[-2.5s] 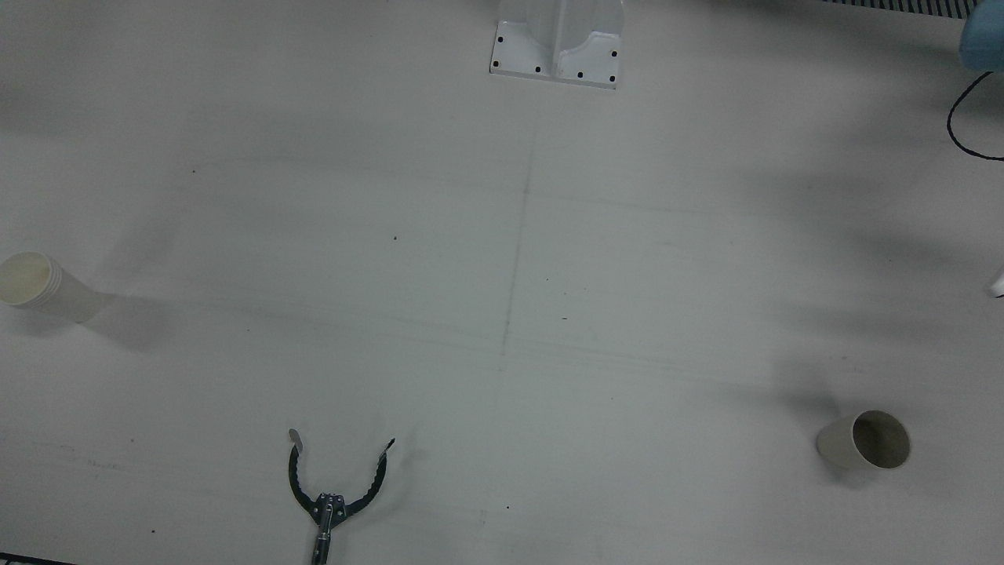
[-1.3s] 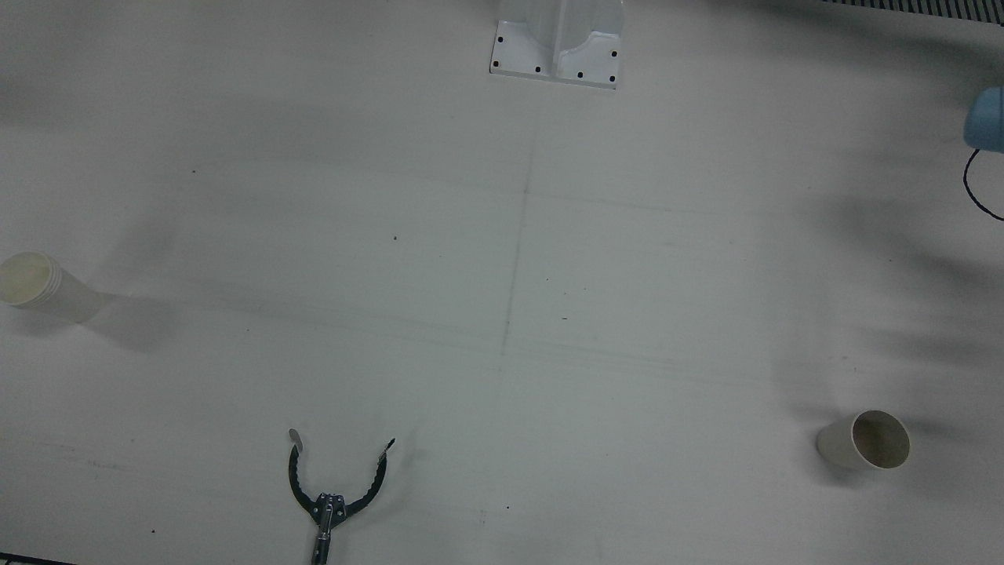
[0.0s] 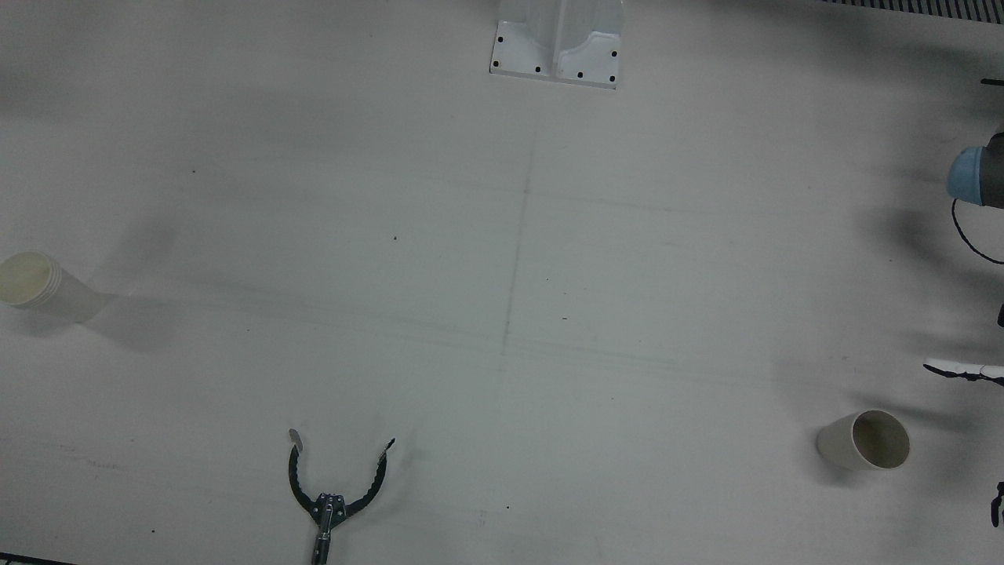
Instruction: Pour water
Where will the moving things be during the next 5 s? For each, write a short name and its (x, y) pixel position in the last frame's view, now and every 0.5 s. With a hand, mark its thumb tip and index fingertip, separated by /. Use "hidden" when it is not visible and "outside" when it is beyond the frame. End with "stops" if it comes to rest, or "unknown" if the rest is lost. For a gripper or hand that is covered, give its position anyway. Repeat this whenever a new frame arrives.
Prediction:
black grabber tool: (334, 499) (334, 499) (334, 499) (334, 499) (334, 499) (346, 510) (357, 520) (369, 531) (379, 541) stops
right robot hand: (924, 364)/(996, 524) (900, 382)/(958, 536) (864, 369)/(912, 523) (847, 374)/(891, 528) (832, 381)/(872, 537) (833, 382)/(861, 519) (834, 382)/(849, 500) (836, 387)/(840, 482) (844, 412)/(842, 463) (840, 408)/(835, 459) (836, 403)/(830, 455)

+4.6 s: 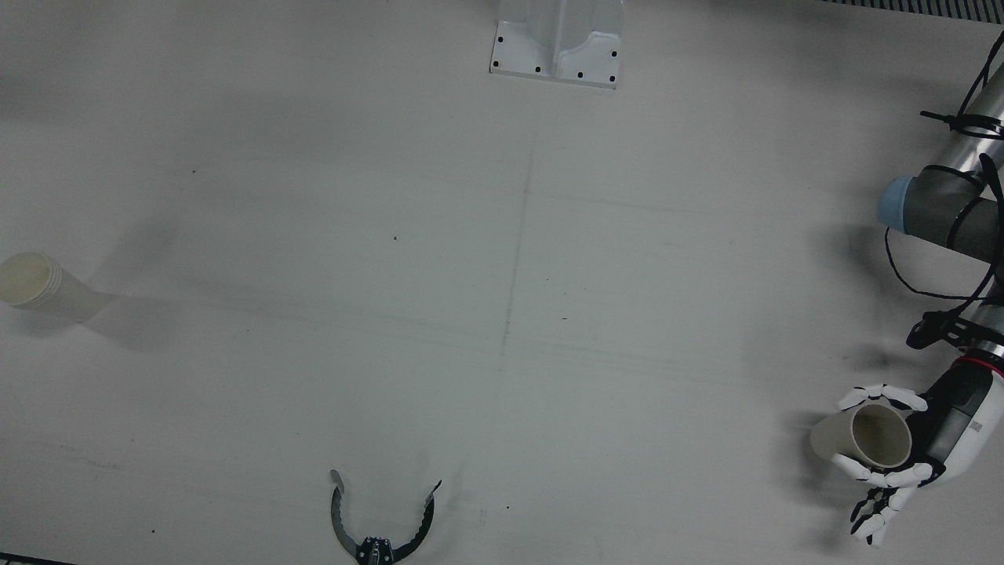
left robot hand: outside outside outside outside (9, 240)/(0, 289) (14, 244)/(0, 293) (24, 250)/(0, 302) (33, 257)/(0, 311) (41, 262)/(1, 318) (48, 266)/(2, 324) (53, 271)/(4, 328)

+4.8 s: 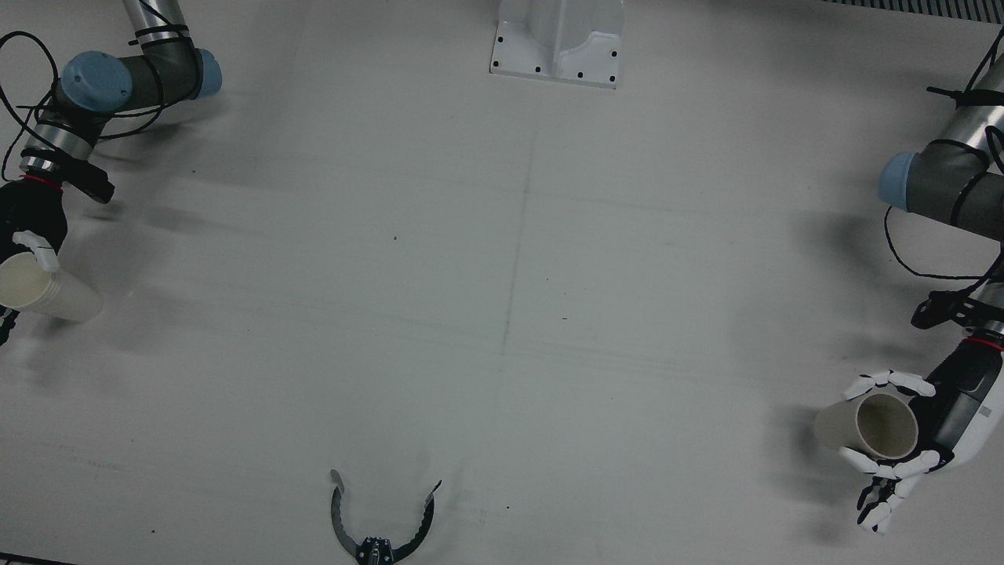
gray cup: (868, 427) (868, 427) (869, 427) (869, 427) (869, 428) (869, 428) (871, 429) (865, 429) (817, 426) (769, 423) (707, 399)
white paper cup: (45, 289) (42, 290) (38, 292) (39, 292) (40, 292) (41, 292) (42, 292) (43, 292) (34, 291) (26, 291) (23, 290)
right robot hand: (844, 395)/(839, 450) (845, 396)/(841, 450) (847, 397)/(842, 450) (847, 398)/(842, 451) (846, 398)/(842, 453) (846, 399)/(843, 454) (847, 400)/(844, 454) (841, 399)/(837, 454) (794, 392)/(786, 449) (747, 386)/(734, 444) (689, 361)/(669, 419)

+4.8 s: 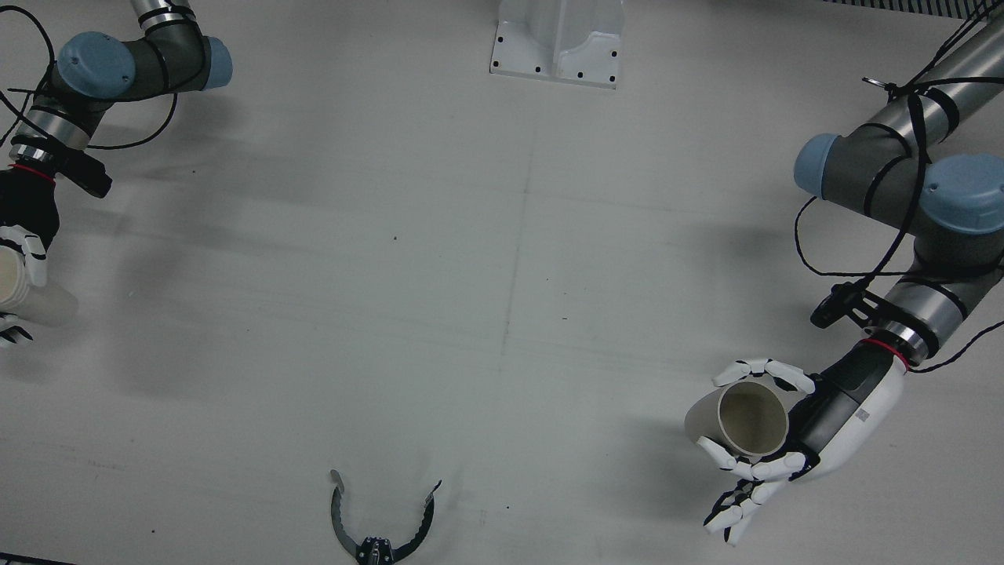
gray cup: (737, 421) (645, 356) (552, 292) (460, 227) (448, 217) (442, 210) (437, 205) (487, 253) (569, 329) (700, 399) (832, 442)
white paper cup: (20, 290) (27, 289) (34, 288) (40, 287) (131, 211) (228, 129) (309, 110) hidden hidden hidden hidden
left robot hand: (39, 284)/(16, 320) (50, 284)/(27, 320) (61, 284)/(39, 319) (71, 284)/(51, 319) (141, 190)/(153, 252) (215, 90)/(261, 181) (293, 65)/(348, 164) outside outside outside outside
right robot hand: (715, 381)/(700, 441) (634, 320)/(606, 372) (553, 259)/(512, 304) (471, 197)/(419, 235) (463, 186)/(407, 224) (461, 179)/(401, 217) (457, 174)/(397, 212) (496, 219)/(445, 262) (560, 292)/(523, 344) (677, 362)/(660, 422) (802, 408)/(802, 473)

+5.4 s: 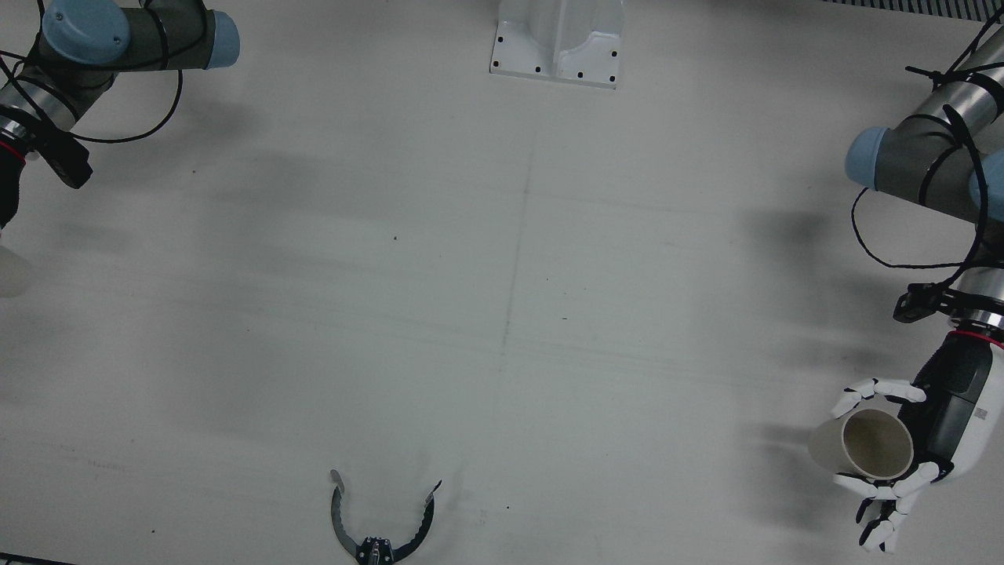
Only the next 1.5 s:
gray cup: (861, 446) (878, 447) (895, 449) (912, 450)
right robot hand: (833, 413)/(836, 477) (847, 416)/(854, 479) (862, 419)/(872, 481) (876, 422)/(890, 483)

